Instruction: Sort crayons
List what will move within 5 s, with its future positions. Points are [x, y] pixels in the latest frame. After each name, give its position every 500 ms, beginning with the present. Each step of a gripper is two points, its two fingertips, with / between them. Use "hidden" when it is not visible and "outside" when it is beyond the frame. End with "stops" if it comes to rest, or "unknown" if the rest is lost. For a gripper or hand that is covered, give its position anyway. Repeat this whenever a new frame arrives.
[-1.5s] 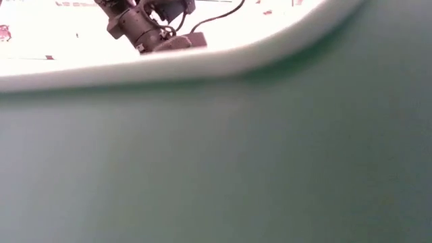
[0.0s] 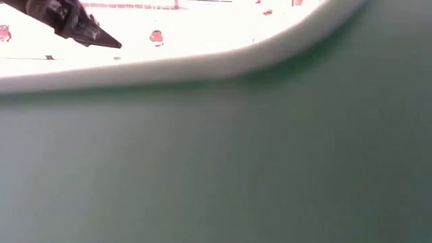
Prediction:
robot's left gripper: [123, 42]/[121, 41] [121, 49]/[120, 48] [118, 69]/[117, 67] [117, 75]/[116, 73] [116, 80]/[115, 79] stops
robot's right gripper: outside/[322, 1] [312, 48]/[309, 50] [324, 69]/[322, 71] [332, 78]/[330, 80] [332, 78]/[330, 83] stops

